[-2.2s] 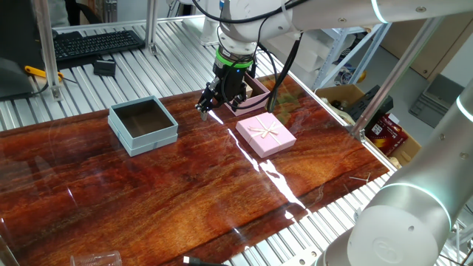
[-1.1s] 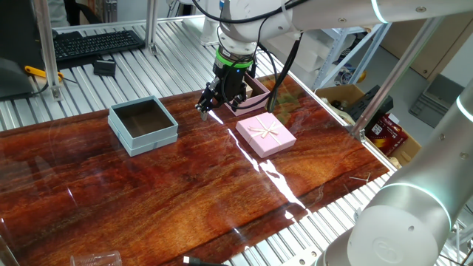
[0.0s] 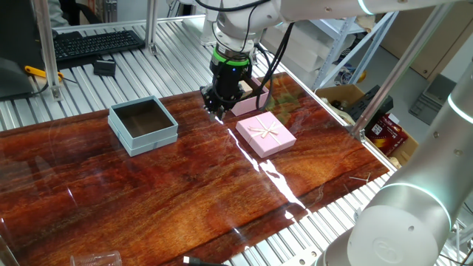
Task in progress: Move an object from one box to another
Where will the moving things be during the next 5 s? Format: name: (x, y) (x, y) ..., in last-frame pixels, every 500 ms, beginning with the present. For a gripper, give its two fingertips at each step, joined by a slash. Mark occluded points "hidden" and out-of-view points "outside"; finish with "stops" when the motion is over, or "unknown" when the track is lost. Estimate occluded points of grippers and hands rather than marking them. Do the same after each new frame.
gripper: (211, 120)/(219, 119) (215, 120)/(215, 120) (215, 119)/(215, 119) (217, 115)/(217, 115) (220, 110)/(220, 110) (225, 106)/(225, 106) (227, 100)/(227, 100) stops

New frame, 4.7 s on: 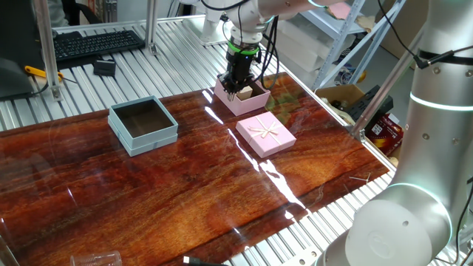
gripper: (230, 99)/(230, 99) (230, 99)/(230, 99) (230, 99)/(230, 99) (230, 99)/(230, 99) (230, 99)/(230, 99) (230, 99)/(230, 99) (229, 97)/(229, 97) (229, 93)/(229, 93) (230, 88)/(230, 88) (231, 82)/(231, 82) (234, 76)/(234, 76)

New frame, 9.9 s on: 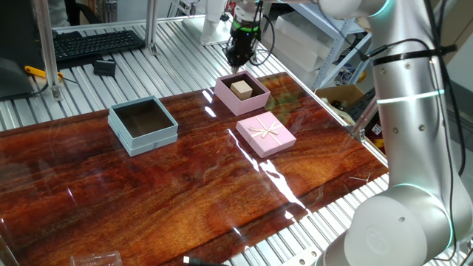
gripper: (234, 72)/(234, 72) (240, 77)/(240, 77) (243, 80)/(244, 80) (238, 81)/(247, 80) (236, 83)/(249, 81) (233, 84)/(251, 81) (232, 85)/(250, 83) (232, 87)/(250, 85) (230, 87)/(252, 84) (232, 88)/(250, 86) (232, 89)/(249, 86)

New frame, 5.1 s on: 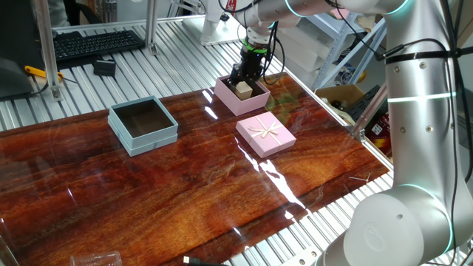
wooden block: (242, 92) (242, 92) (242, 91) (242, 91) (243, 88) (244, 84) (244, 81) (242, 75) (238, 68) stops
gripper: (233, 89)/(248, 87) (234, 90)/(247, 87) (235, 89)/(247, 86) (235, 86)/(248, 84) (236, 84)/(249, 82) (237, 80)/(250, 78) (237, 77)/(250, 74) (235, 71)/(248, 69) (231, 64)/(245, 62) (228, 61)/(242, 59) (228, 61)/(242, 59)

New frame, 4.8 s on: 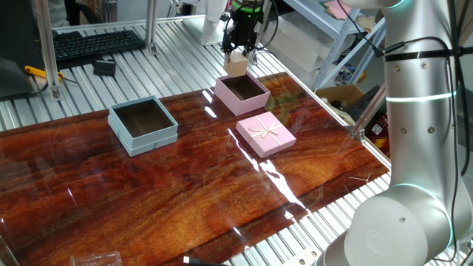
wooden block: (236, 65) (236, 65) (236, 65) (236, 65) (236, 65) (236, 65) (236, 65) (236, 66) (234, 65) (230, 65) (224, 67)
gripper: (228, 61)/(242, 59) (228, 61)/(243, 59) (228, 61)/(242, 59) (228, 61)/(242, 59) (229, 62)/(241, 58) (230, 63)/(241, 58) (230, 63)/(240, 58) (230, 63)/(241, 58) (228, 61)/(238, 57) (223, 62)/(235, 57) (218, 60)/(230, 56)

